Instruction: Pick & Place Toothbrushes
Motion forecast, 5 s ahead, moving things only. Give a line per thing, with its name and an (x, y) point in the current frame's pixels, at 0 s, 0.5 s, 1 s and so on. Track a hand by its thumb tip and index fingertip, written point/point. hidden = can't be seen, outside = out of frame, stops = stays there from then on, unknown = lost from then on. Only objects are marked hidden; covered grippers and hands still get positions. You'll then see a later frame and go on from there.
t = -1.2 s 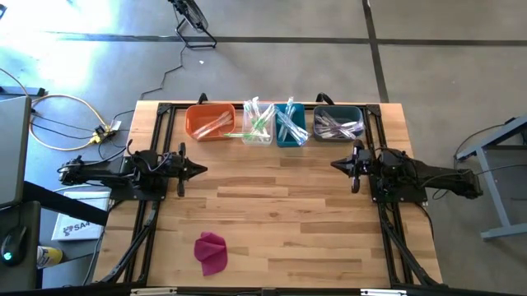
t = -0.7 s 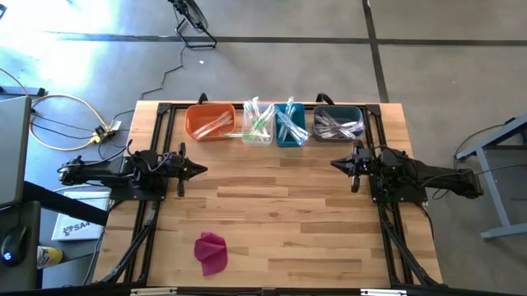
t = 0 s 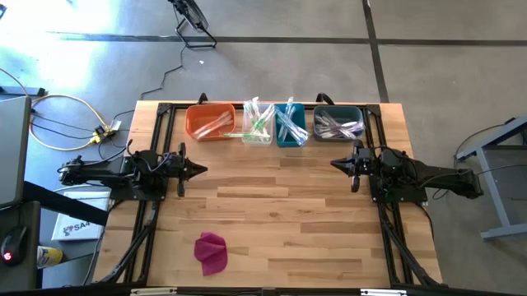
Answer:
human hand: outside outside outside outside outside outside outside outside outside (0, 266)/(1, 253) (0, 253)/(7, 235)

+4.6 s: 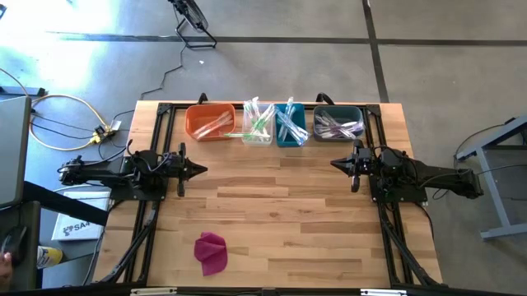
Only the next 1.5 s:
human hand: (0, 266)/(1, 253) (0, 249)/(9, 231) stops

